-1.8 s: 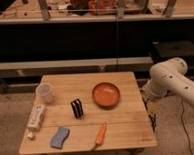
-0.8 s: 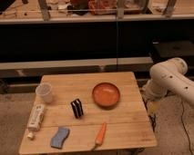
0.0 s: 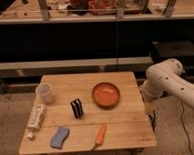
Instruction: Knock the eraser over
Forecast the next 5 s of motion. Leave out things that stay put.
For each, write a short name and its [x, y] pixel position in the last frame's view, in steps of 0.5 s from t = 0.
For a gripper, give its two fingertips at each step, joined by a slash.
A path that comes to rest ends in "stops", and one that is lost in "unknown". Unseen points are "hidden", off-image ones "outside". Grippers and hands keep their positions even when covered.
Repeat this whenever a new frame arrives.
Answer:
robot's right gripper: [146, 113]/[139, 91] [141, 113]/[135, 91] [138, 113]/[131, 91] [137, 113]/[129, 91] [135, 113]/[126, 92] [131, 113]/[123, 92] [129, 114]/[120, 93] [126, 114]/[117, 93] [123, 115]/[114, 94] [120, 115]/[110, 94] [118, 114]/[107, 95]

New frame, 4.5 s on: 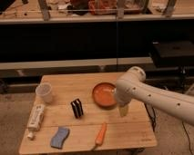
robot's right gripper: [120, 115]/[110, 94] [118, 114]/[107, 95] [115, 114]/[104, 95] [113, 114]/[102, 95] [112, 113]/[100, 95] [110, 113]/[98, 95] [108, 113]/[96, 95] [106, 112]/[94, 95] [105, 112]/[93, 96] [104, 113]/[92, 96] [101, 112]/[90, 97]

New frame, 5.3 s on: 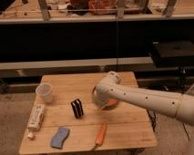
robot's right gripper: [98, 110]/[91, 100] [91, 106]/[90, 104] [89, 105]/[88, 104] [86, 105]/[86, 104] [84, 105]/[83, 103] [82, 104]/[81, 103] [81, 103]/[80, 102] [81, 102]/[80, 101] stops

